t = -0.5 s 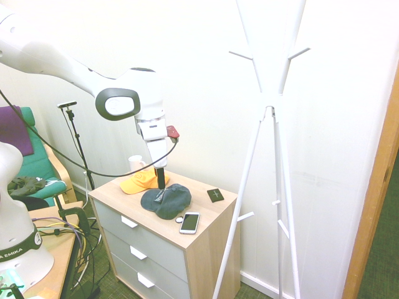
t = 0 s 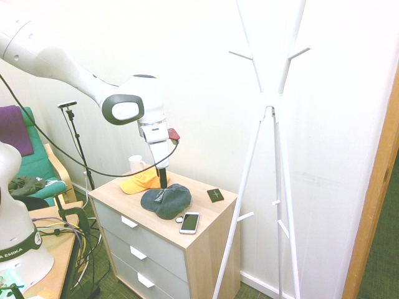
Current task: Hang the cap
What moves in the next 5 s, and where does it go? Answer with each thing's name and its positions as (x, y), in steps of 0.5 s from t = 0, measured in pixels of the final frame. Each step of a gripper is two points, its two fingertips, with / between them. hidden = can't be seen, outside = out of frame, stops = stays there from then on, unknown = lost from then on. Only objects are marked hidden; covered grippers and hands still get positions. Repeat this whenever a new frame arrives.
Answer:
dark blue baseball cap: (166, 201) (166, 201) (166, 201) (166, 201) (167, 201) (167, 201) (169, 201) (176, 188) (188, 155) (200, 122) (213, 97)
gripper: (165, 184)/(161, 173) (171, 188)/(164, 179) (172, 187)/(165, 180) (179, 192)/(171, 185) (179, 193)/(171, 187) (179, 190)/(174, 186) (177, 188)/(176, 187) (176, 176)/(175, 175) (184, 147)/(183, 148) (197, 100)/(196, 102) (194, 59)/(194, 61)

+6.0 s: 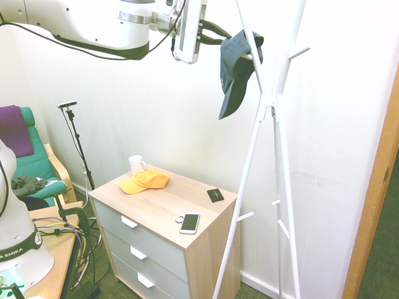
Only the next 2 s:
dark blue baseball cap: (238, 69) (239, 85) (238, 88) (234, 91) (231, 93)
gripper: (225, 37)/(225, 40) (228, 61)/(227, 63) (228, 59)/(225, 69) (228, 53)/(223, 72) (220, 59)/(211, 80)

